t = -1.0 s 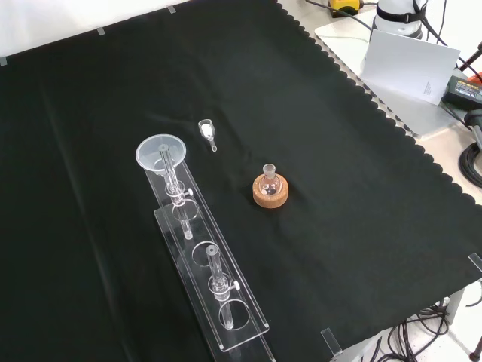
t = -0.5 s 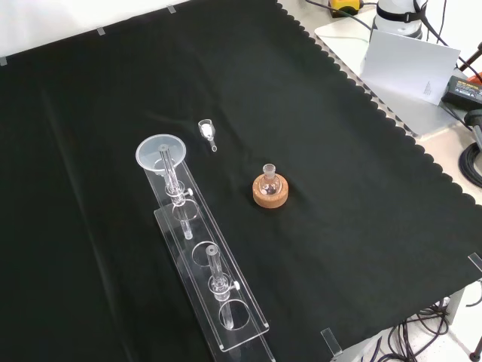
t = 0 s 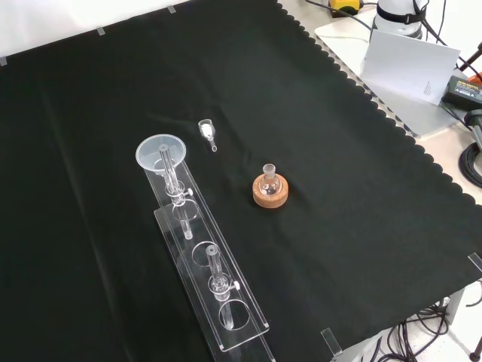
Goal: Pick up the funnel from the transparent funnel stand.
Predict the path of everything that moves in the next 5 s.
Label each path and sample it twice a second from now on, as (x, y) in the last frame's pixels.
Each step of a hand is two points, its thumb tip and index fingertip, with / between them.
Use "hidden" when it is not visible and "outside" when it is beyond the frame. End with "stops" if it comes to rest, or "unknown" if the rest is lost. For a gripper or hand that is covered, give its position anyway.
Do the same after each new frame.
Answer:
white five-fingered robot hand: outside outside (224, 41)/(133, 8) (206, 59)/(118, 27) (182, 97)/(93, 67) (178, 145)/(89, 123) (199, 151)/(110, 137) (207, 157)/(120, 149) (206, 165)/(122, 159) (205, 171)/(124, 167) (205, 171)/(128, 170)

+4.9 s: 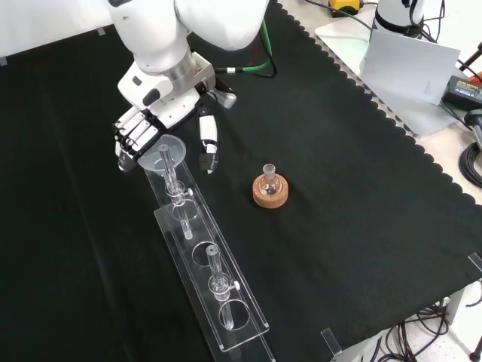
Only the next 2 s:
translucent plastic funnel: (162, 155) (163, 155) (166, 152) (170, 147) (167, 135)
white five-fingered robot hand: (207, 171)/(128, 170) (197, 170)/(130, 172) (191, 168)/(135, 170) (194, 163)/(138, 160) (191, 152)/(133, 144)

